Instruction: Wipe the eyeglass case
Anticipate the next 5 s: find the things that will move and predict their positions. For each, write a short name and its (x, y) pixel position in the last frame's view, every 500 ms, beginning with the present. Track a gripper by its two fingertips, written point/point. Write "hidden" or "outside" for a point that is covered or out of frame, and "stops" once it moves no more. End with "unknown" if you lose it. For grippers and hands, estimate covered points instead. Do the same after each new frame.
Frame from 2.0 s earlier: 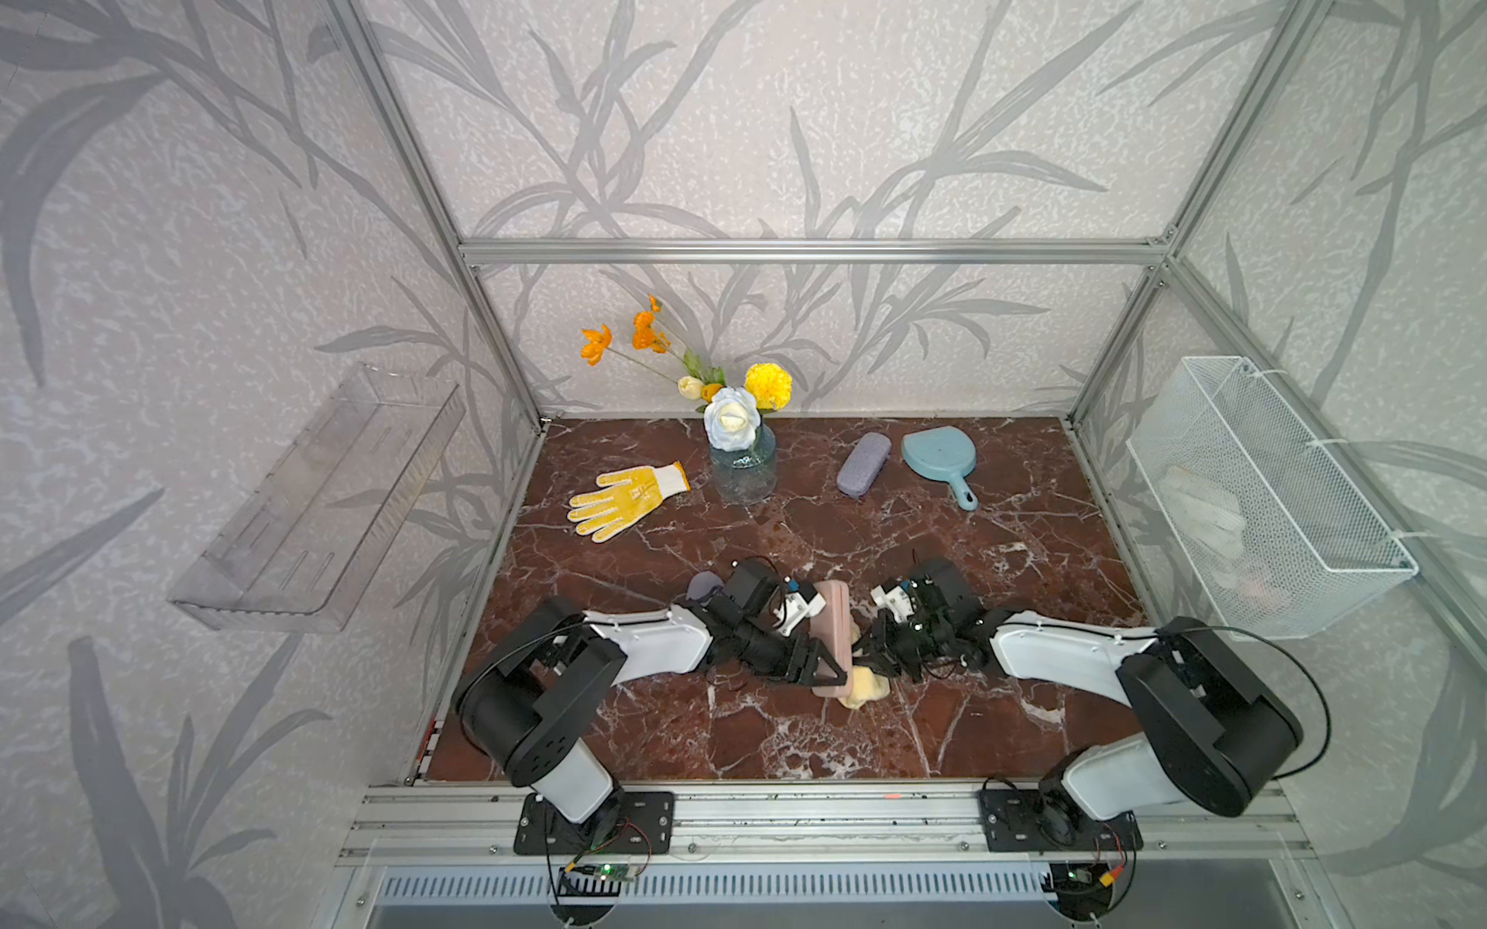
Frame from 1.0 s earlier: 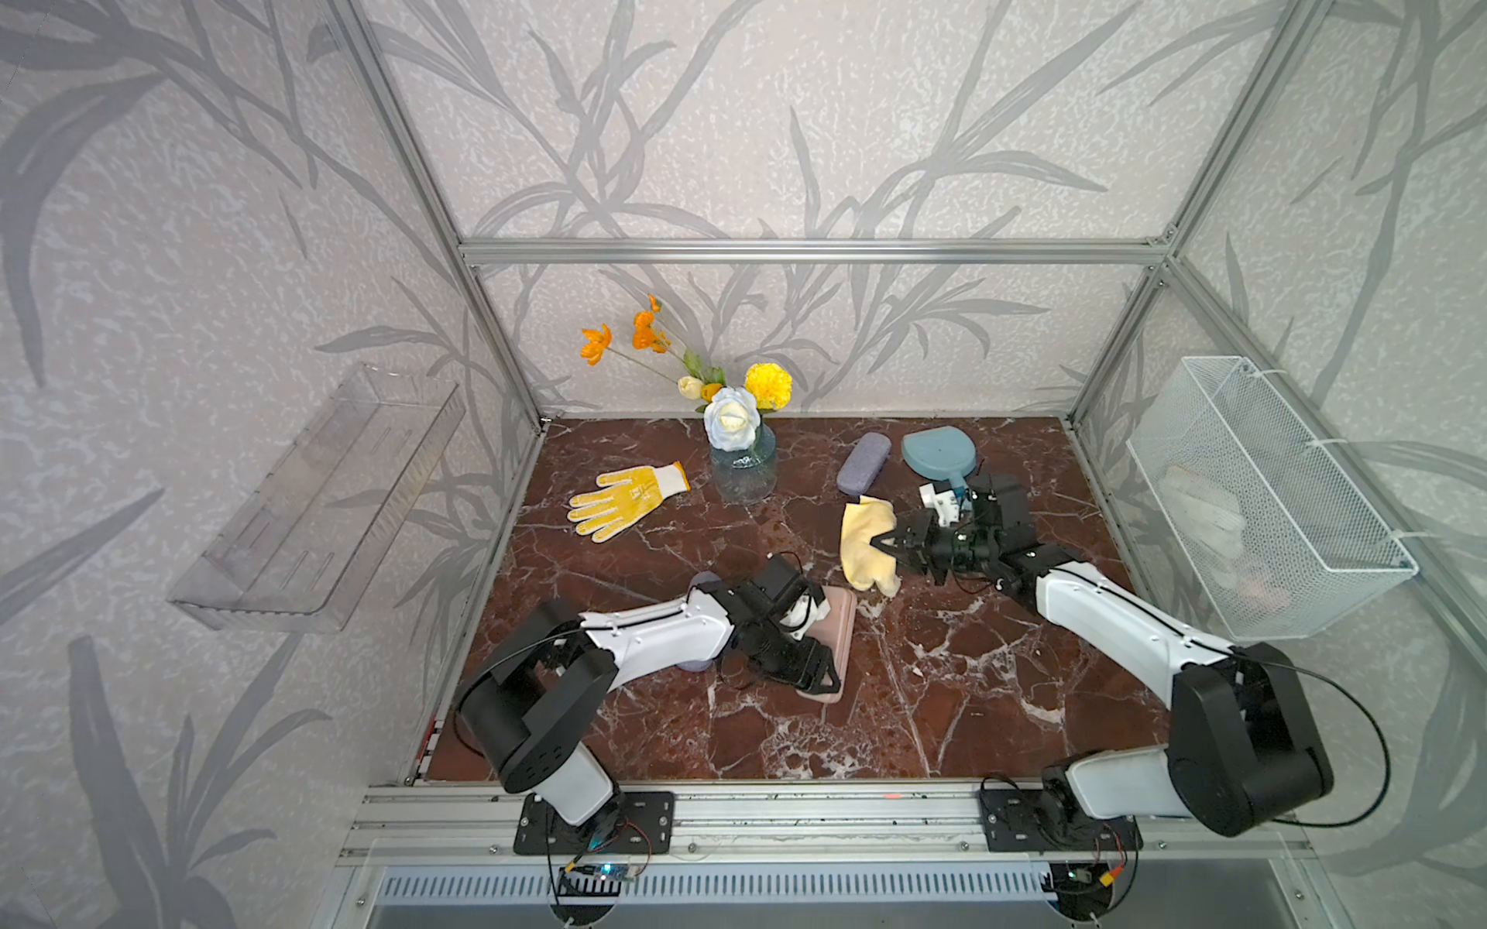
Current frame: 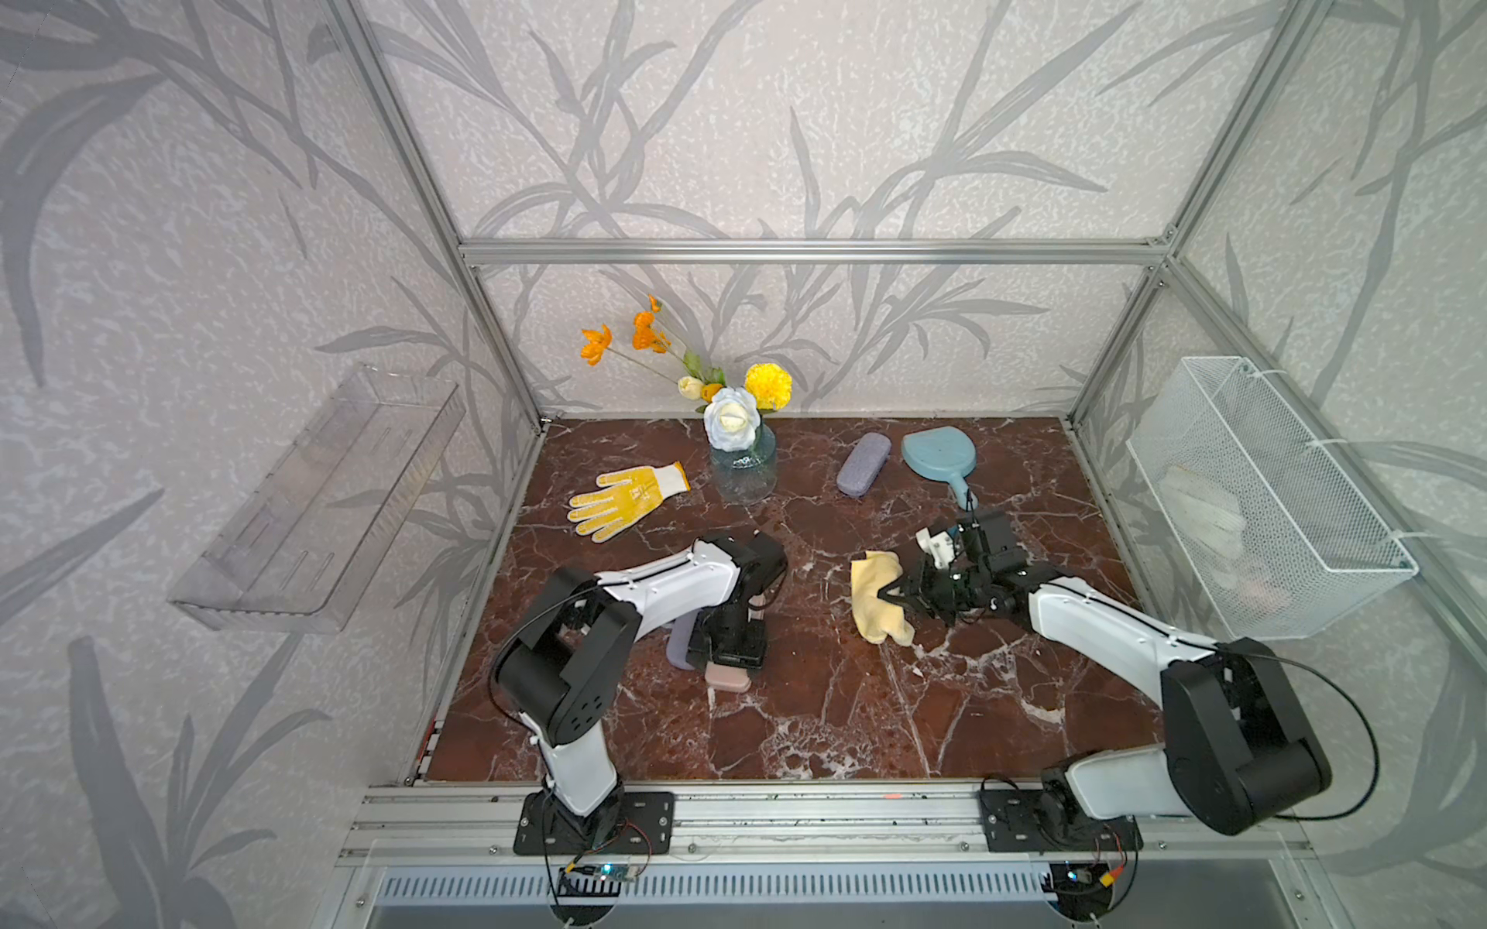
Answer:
yellow cloth: (881, 599) (879, 601) (878, 602) (889, 601) (934, 589) (937, 595) (939, 599) (939, 599) (936, 583) (905, 482) (885, 415)
robot's left gripper: (707, 668)/(747, 674) (692, 661)/(732, 666) (696, 652)/(736, 655) (689, 630)/(739, 636) (789, 532)/(842, 556) (820, 470)/(868, 487) (839, 464)/(885, 478) (836, 476)/(872, 485) (847, 476)/(870, 481) (850, 499)/(873, 504) (834, 512)/(862, 517)
robot's right gripper: (879, 595)/(880, 597) (877, 598)/(879, 600) (876, 601)/(878, 603) (879, 599)/(881, 601) (934, 586)/(937, 588) (937, 592)/(939, 593) (933, 592)/(935, 594) (932, 592)/(934, 594) (931, 574)/(933, 575) (893, 461)/(895, 463) (877, 424)/(878, 425)

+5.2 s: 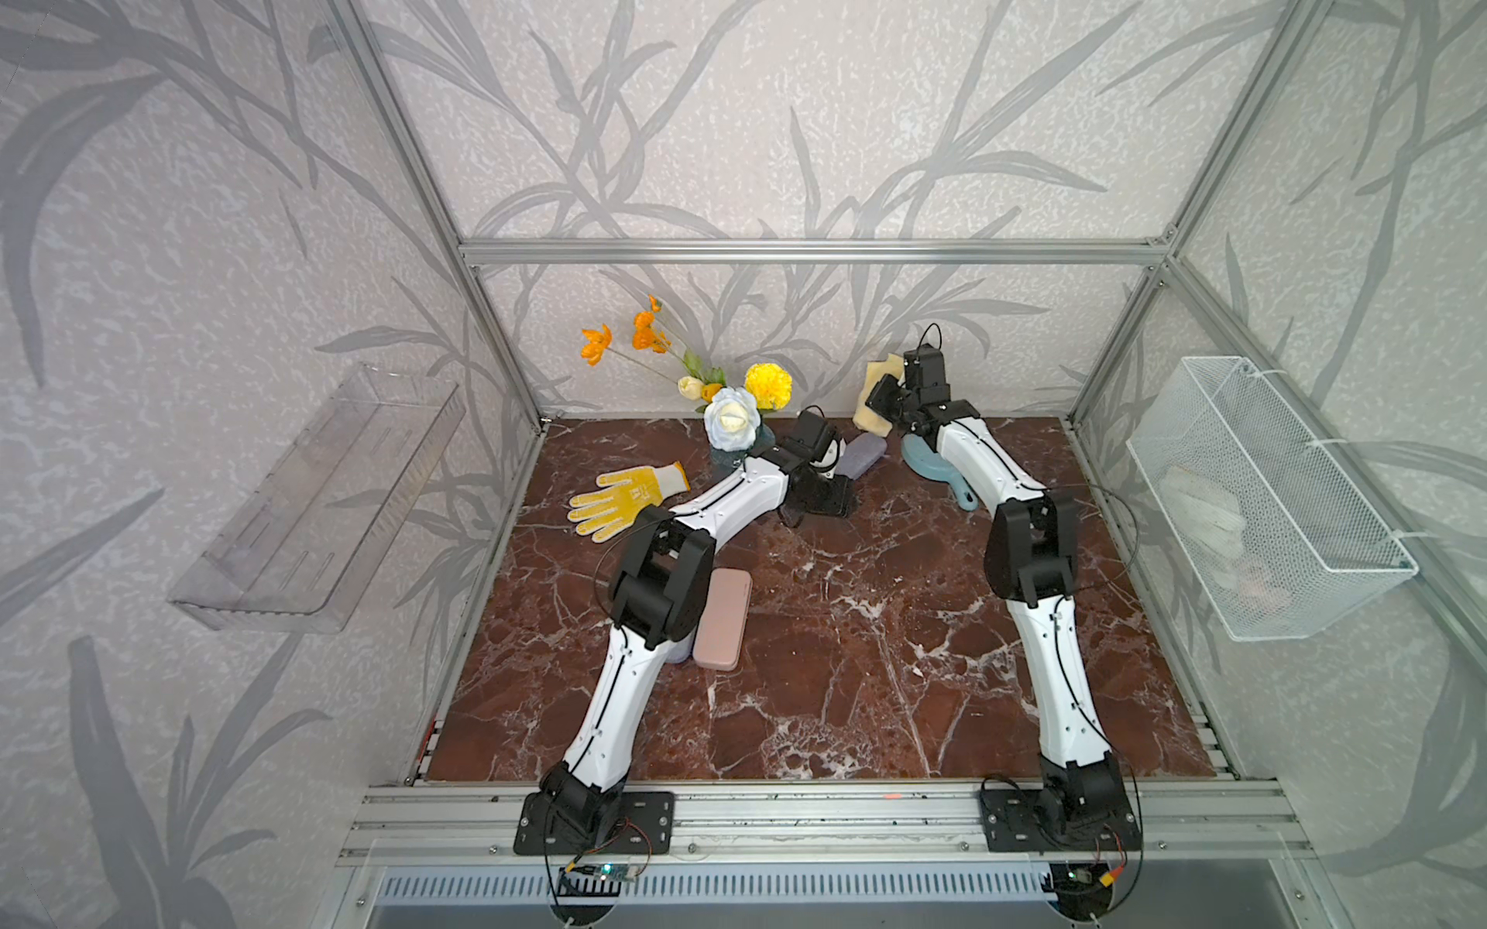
grey-purple eyeglass case: (853, 462) (855, 464) (840, 522) (824, 580) (813, 612) (808, 625) (803, 638) (806, 643) (817, 646) (819, 658) (802, 666)
yellow cloth: (881, 397) (862, 416) (857, 473) (850, 532) (853, 567) (864, 582) (876, 598) (865, 605) (889, 606) (935, 597) (920, 606)
robot's left gripper: (827, 503)/(856, 506) (822, 500)/(851, 502) (809, 500)/(845, 504) (781, 540)/(825, 543) (769, 590)/(819, 588) (802, 587)/(848, 593) (762, 608)/(812, 625) (759, 633)/(812, 636) (800, 619)/(846, 626) (806, 631)/(856, 654) (774, 640)/(817, 678)
robot's right gripper: (872, 392)/(874, 393) (856, 417)/(858, 418) (852, 472)/(854, 474) (844, 542)/(846, 543) (843, 602)/(845, 603) (894, 602)/(897, 603) (902, 613)/(904, 615) (857, 613)/(860, 614) (897, 609)/(900, 610) (937, 599)/(939, 601) (921, 609)/(924, 611)

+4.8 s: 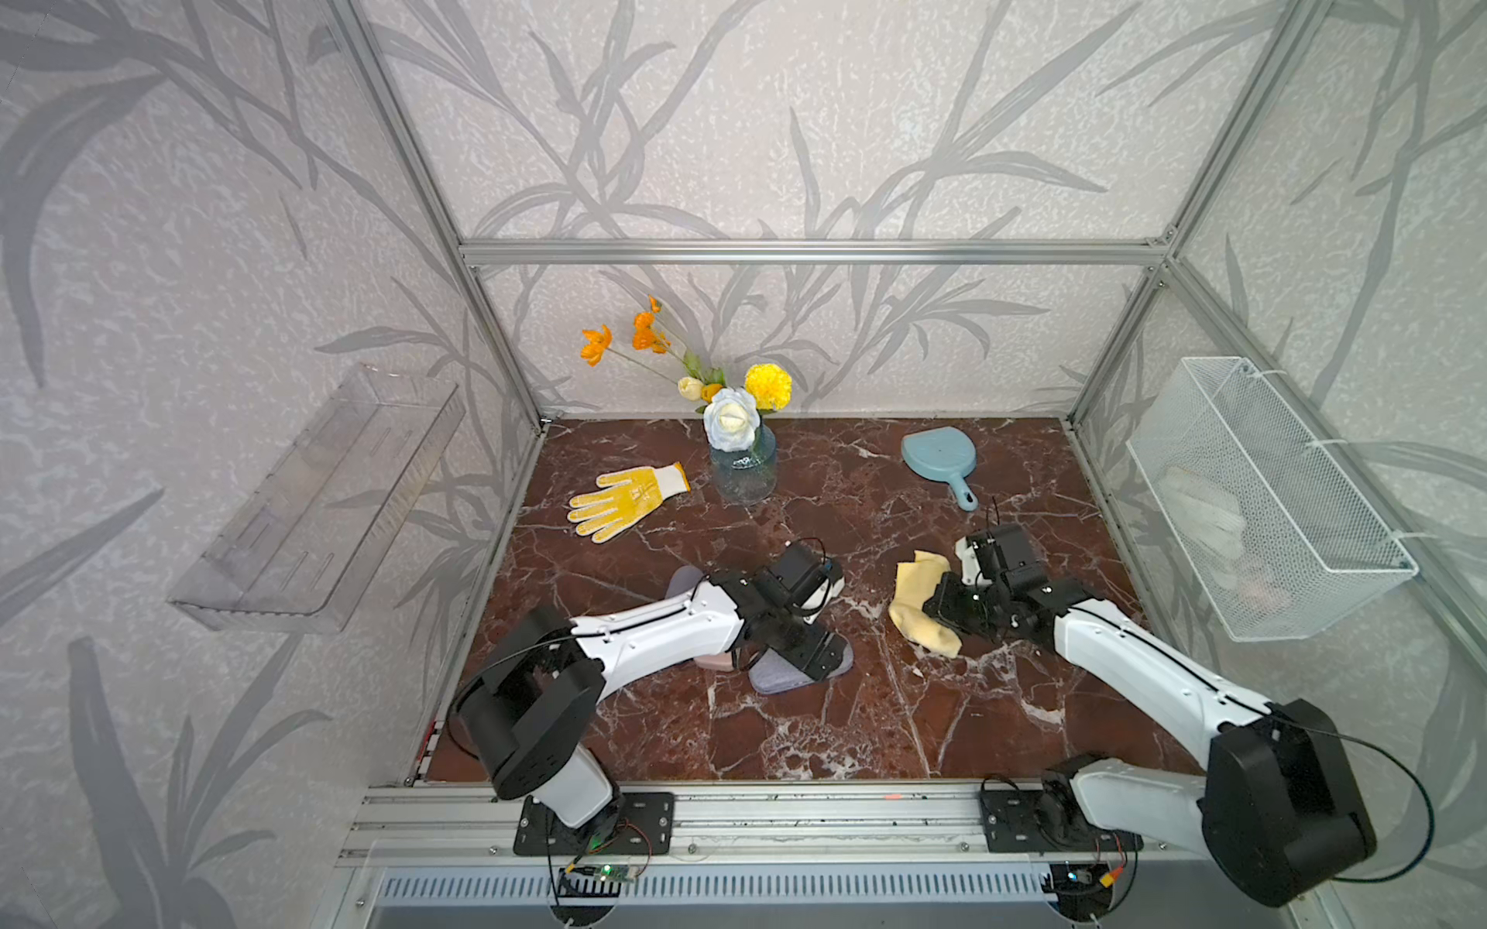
grey-purple eyeglass case: (802, 667) (802, 664) (802, 667) (841, 651) (865, 641) (864, 642) stops
yellow cloth: (922, 604) (915, 608) (918, 602) (950, 599) (961, 598) (933, 609) (889, 634) (927, 606) (899, 629) (857, 615) (906, 606)
robot's left gripper: (791, 629)/(837, 663) (771, 640)/(812, 679) (779, 662)/(809, 696) (843, 632)/(863, 661) (836, 631)/(864, 675) (838, 634)/(861, 672) (831, 643)/(849, 675) stops
robot's right gripper: (925, 607)/(927, 609) (918, 612)/(920, 614) (918, 606)/(921, 608) (963, 593)/(966, 595) (966, 602)/(968, 604) (934, 606)/(937, 607) (875, 643)/(878, 644) (926, 612)/(929, 612) (901, 631)/(904, 632) (861, 627)/(864, 626) (906, 608)/(909, 607)

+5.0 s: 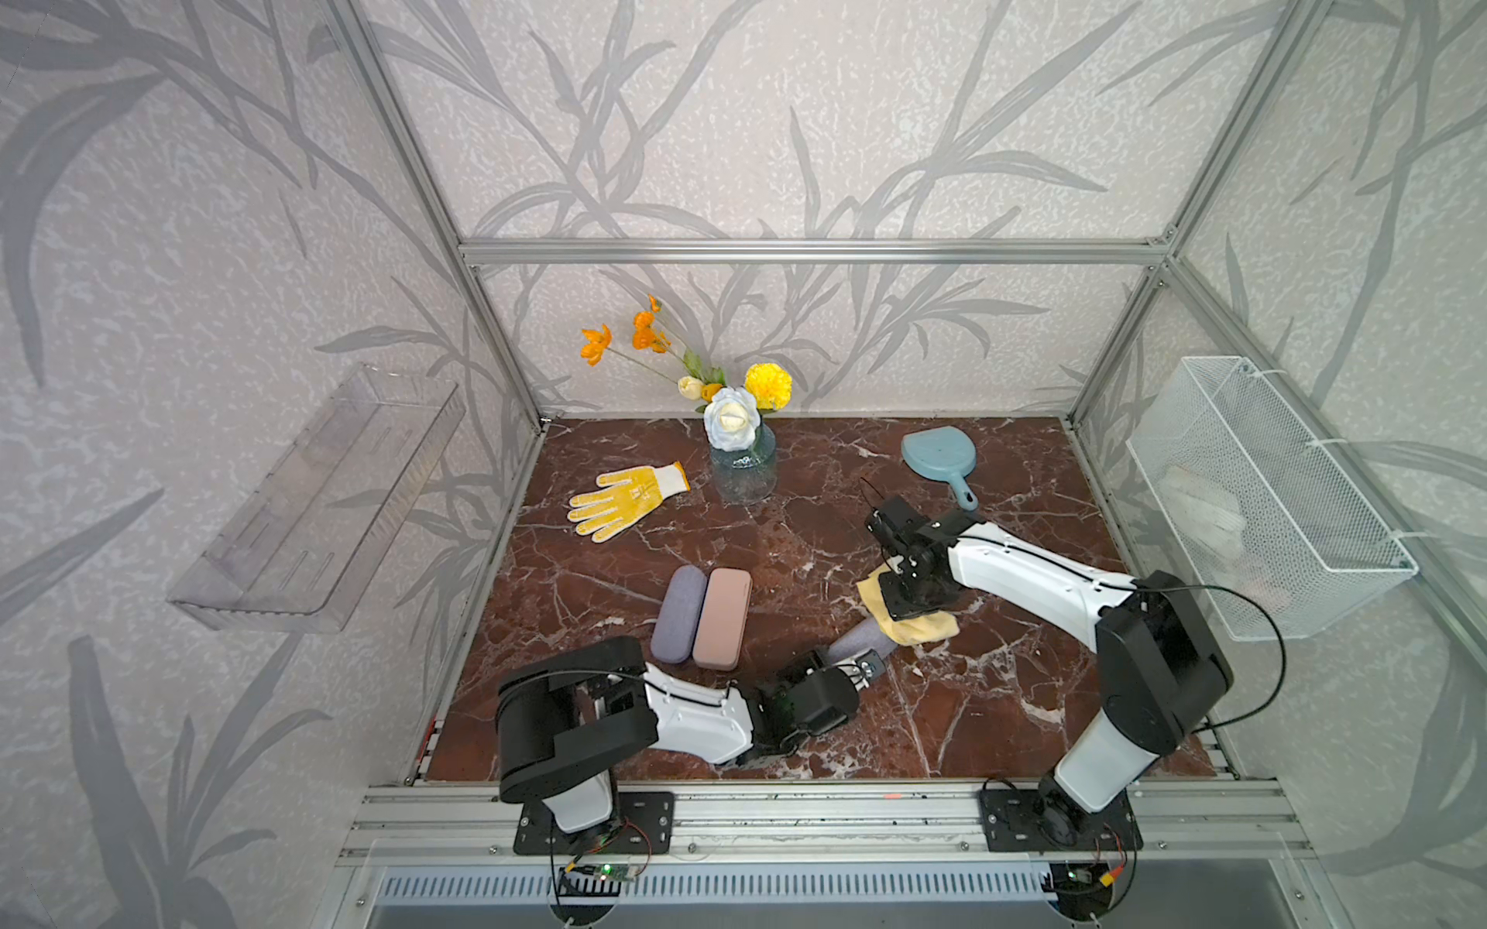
yellow cloth: (906, 606) (922, 606) (904, 618) (899, 620) (904, 623) (888, 622) (914, 598) (879, 614) (896, 615) (873, 621) (913, 606)
robot's right gripper: (906, 608)/(909, 607) (853, 642)/(856, 642) (907, 608)/(910, 607) (904, 626)/(907, 625) (881, 638)/(884, 638) (927, 600)/(930, 599) (915, 623)/(918, 623) (857, 615)/(860, 614) (914, 617)/(917, 617) (837, 629)/(840, 629) (921, 613)/(924, 613)

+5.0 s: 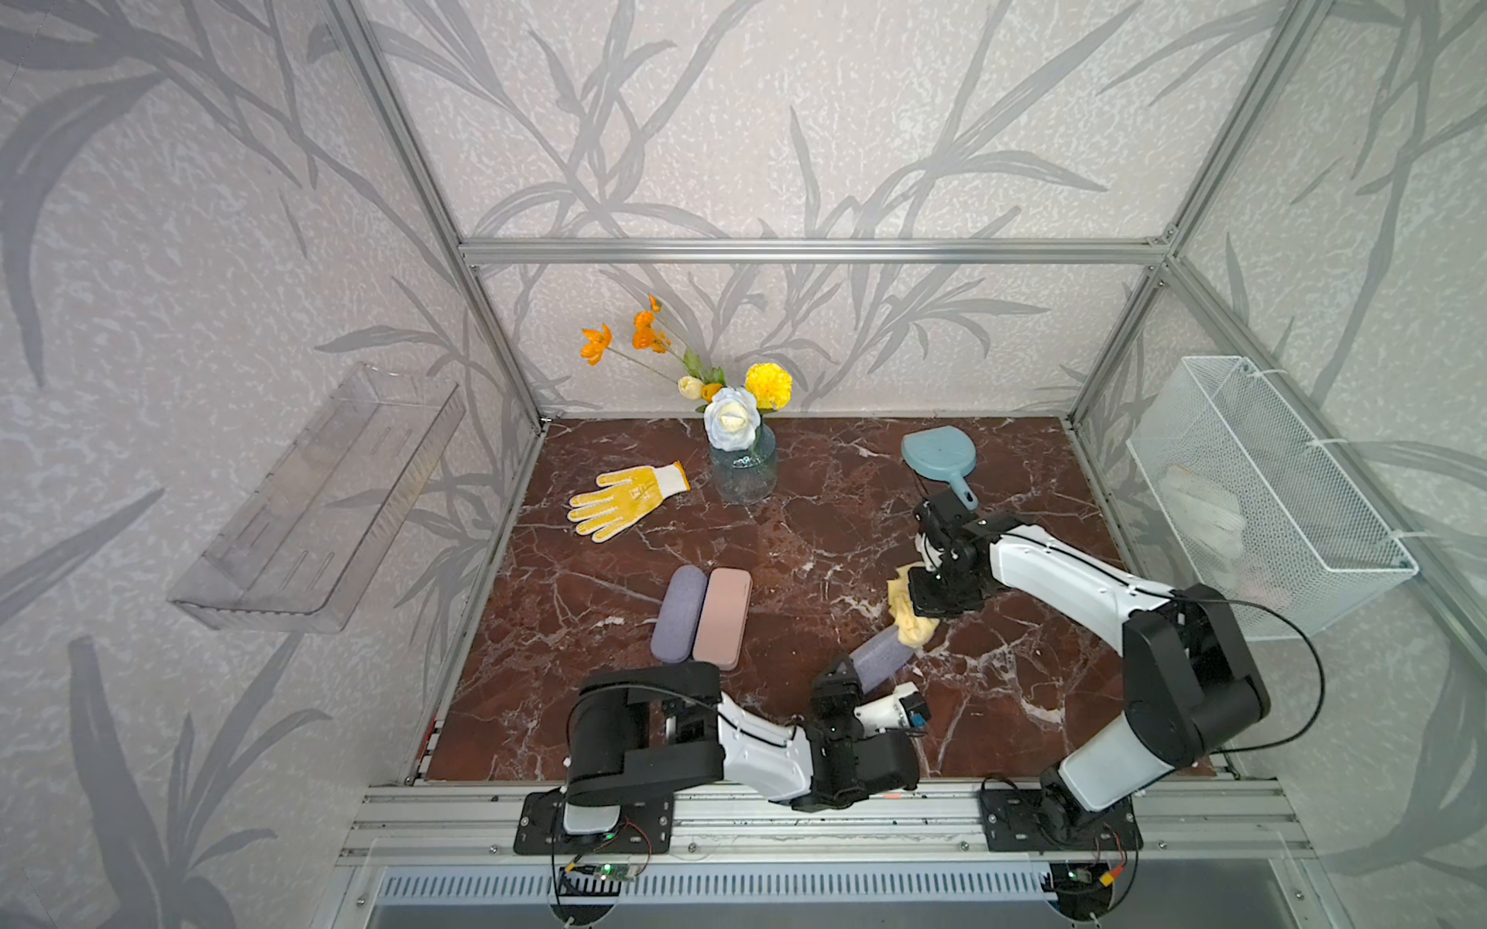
grey-purple eyeglass case: (876, 662) (874, 660) (874, 655) (867, 648) stops
yellow cloth: (913, 606) (836, 636) (941, 620) (908, 608) (904, 598) (921, 587) (930, 596) (935, 618) (935, 627) (925, 617) (915, 606)
robot's right gripper: (921, 613)/(924, 613) (844, 645)/(847, 644) (944, 614)/(947, 613) (896, 604)/(899, 603) (908, 633)/(911, 632) (933, 647)/(936, 647) (901, 598)/(903, 597) (907, 668)/(910, 667) (931, 621)/(934, 621) (865, 647)/(868, 647) (923, 609)/(927, 609)

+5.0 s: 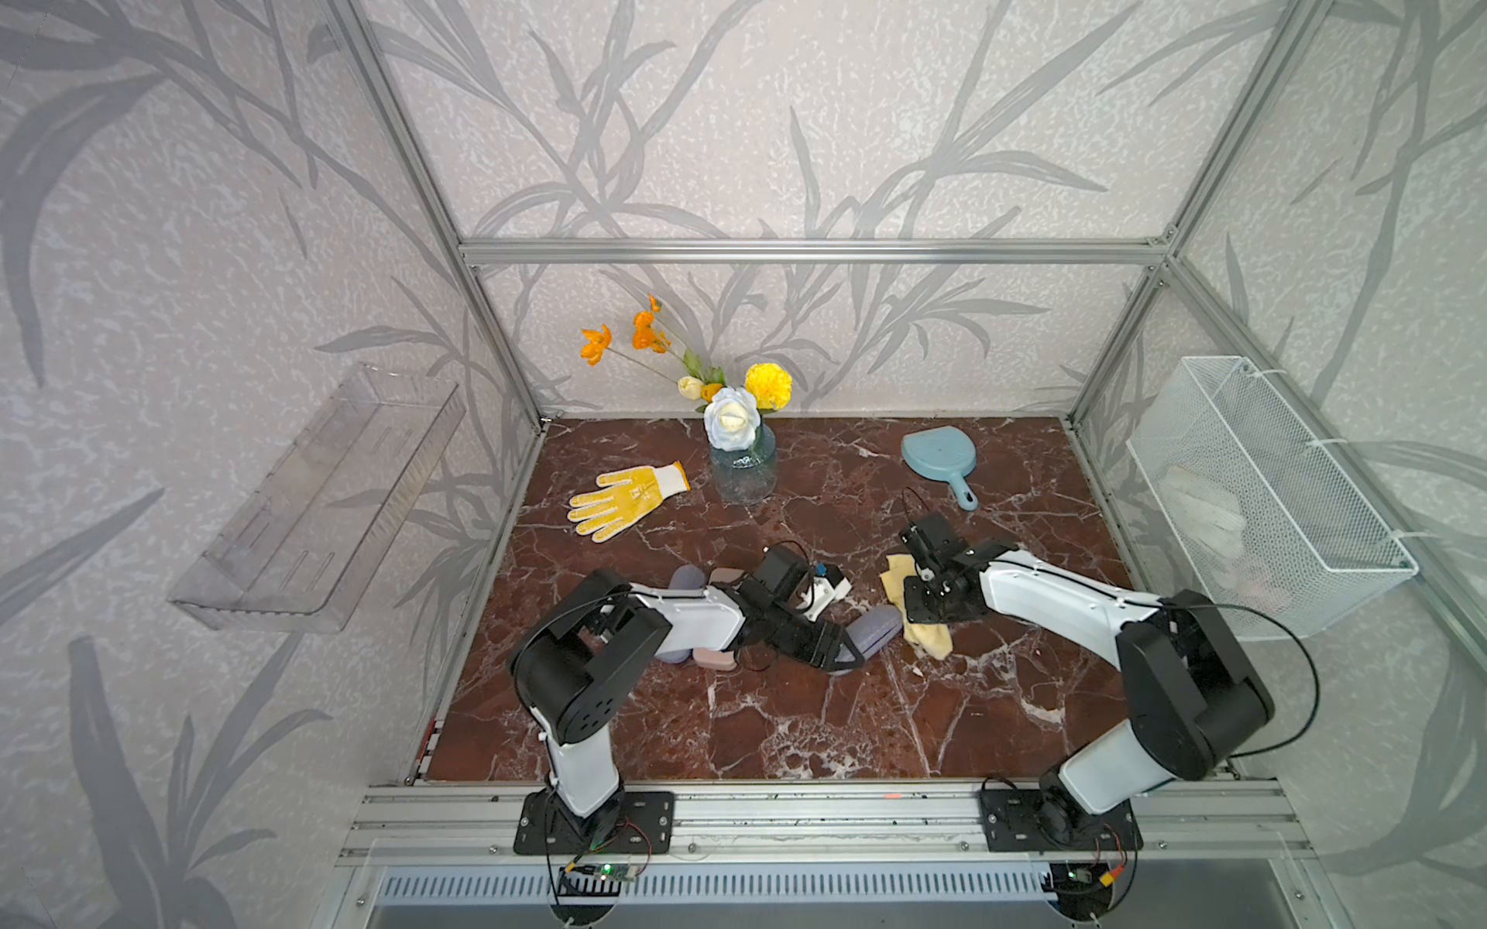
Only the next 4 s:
grey-purple eyeglass case: (862, 639) (860, 639) (860, 639) (860, 639) (865, 637) (881, 657) stops
yellow cloth: (915, 606) (876, 627) (913, 594) (874, 632) (915, 600) (927, 603) (878, 595) (922, 587) (940, 654)
robot's left gripper: (838, 657)/(861, 664) (838, 658)/(859, 663) (836, 656)/(857, 661) (837, 659)/(858, 664) (835, 655)/(857, 660) (850, 672)/(884, 686) (825, 661)/(868, 679) (815, 644)/(852, 678) (839, 657)/(879, 682)
robot's right gripper: (923, 609)/(927, 609) (879, 634)/(882, 633) (918, 602)/(922, 602) (879, 637)/(882, 637) (927, 587)/(931, 588) (935, 608)/(939, 608) (877, 599)/(880, 599) (926, 571)/(929, 571) (950, 674)/(953, 674)

